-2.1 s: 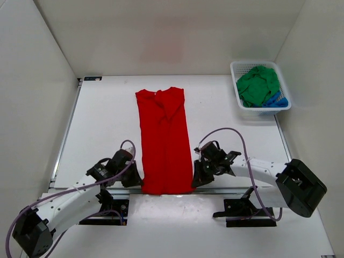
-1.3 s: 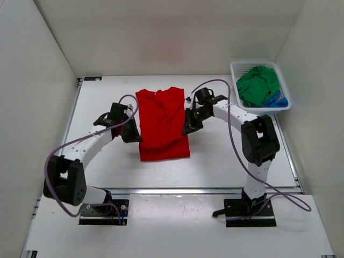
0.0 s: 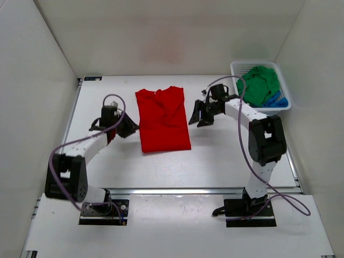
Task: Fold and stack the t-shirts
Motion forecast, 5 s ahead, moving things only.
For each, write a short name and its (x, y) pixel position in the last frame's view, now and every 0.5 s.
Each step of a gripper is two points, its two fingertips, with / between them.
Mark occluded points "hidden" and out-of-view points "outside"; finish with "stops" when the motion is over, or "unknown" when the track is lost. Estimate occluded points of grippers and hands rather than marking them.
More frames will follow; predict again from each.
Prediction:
red t-shirt: (163, 119) (163, 119) (164, 124) (169, 137) (173, 138) (173, 127) stops
robot's left gripper: (135, 131)/(139, 127) (139, 154)/(144, 151) (148, 151)/(148, 151) (142, 166)/(142, 166) (144, 172)/(144, 172) (146, 105)/(147, 104) (142, 107)/(147, 104) (142, 115)/(147, 112) (143, 104)/(148, 101) (148, 107)/(152, 104) (150, 105)/(150, 105)
robot's right gripper: (189, 124)/(197, 126) (189, 146)/(196, 148) (187, 147)/(188, 148) (191, 169)/(193, 170) (194, 178)/(195, 178) (193, 109)/(197, 111) (199, 108)/(205, 110) (193, 106)/(199, 108) (188, 107)/(192, 108) (188, 111)/(191, 112) (189, 111)/(190, 112)

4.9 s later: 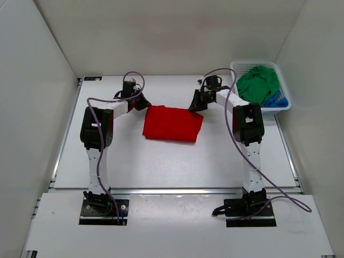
red t-shirt: (172, 124) (173, 130) (174, 139) (174, 147) (176, 156) (177, 146) (176, 138) stops
robot's left gripper: (150, 105)/(150, 105) (148, 108)/(148, 108) (145, 148)/(145, 148) (144, 168)/(144, 168) (144, 181)/(144, 181) (146, 144)/(146, 144) (152, 111)/(153, 110) (146, 112)/(151, 109) (155, 136)/(161, 134) (147, 135)/(156, 133) (152, 135)/(159, 135)
robot's right gripper: (189, 111)/(189, 111) (191, 112)/(192, 112) (198, 162)/(199, 162) (201, 174)/(202, 173) (203, 189)/(204, 189) (205, 159)/(206, 160) (206, 122)/(209, 123) (210, 112)/(213, 113) (202, 134)/(203, 134) (203, 131)/(204, 131) (207, 128)/(208, 128)

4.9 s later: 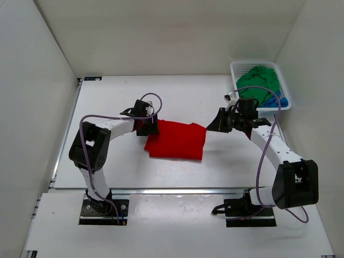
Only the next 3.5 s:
red t-shirt: (176, 140) (172, 139) (140, 115) (119, 99) (108, 91) (104, 90) stops
robot's left gripper: (148, 135)/(158, 134) (151, 133)/(151, 133) (121, 108)/(121, 108) (95, 95)/(95, 95) (89, 90)/(89, 90) (76, 89)/(88, 82) (109, 95)/(125, 91) (124, 138)/(139, 137)
robot's right gripper: (207, 128)/(208, 128) (209, 128)/(210, 128) (207, 123)/(208, 123) (206, 113)/(207, 113) (199, 112)/(199, 112) (194, 114)/(194, 114) (206, 134)/(207, 134) (215, 147)/(216, 148)

